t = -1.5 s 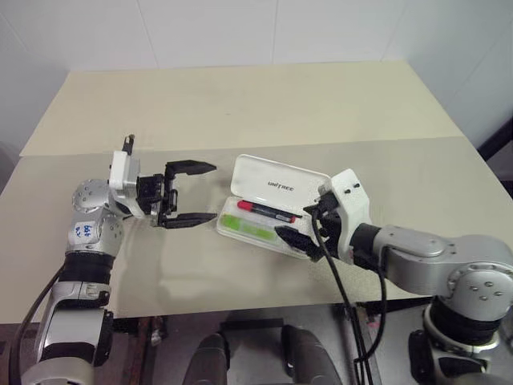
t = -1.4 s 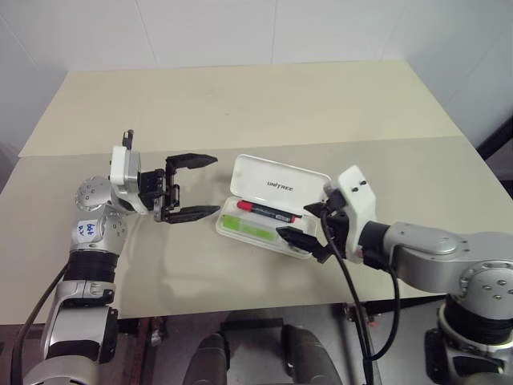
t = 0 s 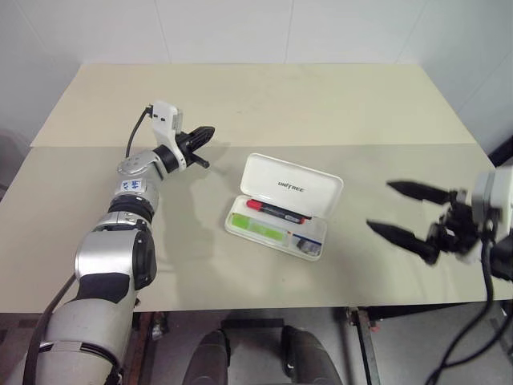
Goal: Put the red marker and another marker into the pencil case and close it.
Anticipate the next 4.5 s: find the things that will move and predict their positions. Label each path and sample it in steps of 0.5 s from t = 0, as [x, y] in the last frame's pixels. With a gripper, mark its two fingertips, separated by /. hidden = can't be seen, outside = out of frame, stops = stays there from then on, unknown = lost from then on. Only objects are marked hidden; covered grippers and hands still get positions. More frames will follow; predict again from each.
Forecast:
white pencil case: [283, 206] [283, 206] [283, 207] [282, 211] [277, 224] [275, 234] [275, 238] [273, 242] stops
left gripper: [212, 128]/[215, 129] [227, 138]/[230, 138] [244, 151]/[247, 152] [256, 168]/[258, 170] [256, 191]/[257, 194] [257, 205]/[258, 208] [261, 213]/[261, 216] [265, 225]/[264, 228] [259, 214]/[261, 220] [247, 191]/[255, 204]
right gripper: [386, 183]/[366, 221] [394, 199]/[377, 240] [398, 207]/[382, 249] [402, 203]/[383, 244] [401, 200]/[381, 240] [397, 199]/[377, 238] [391, 224]/[377, 264] [390, 224]/[377, 265] [387, 216]/[374, 258] [380, 206]/[370, 248]

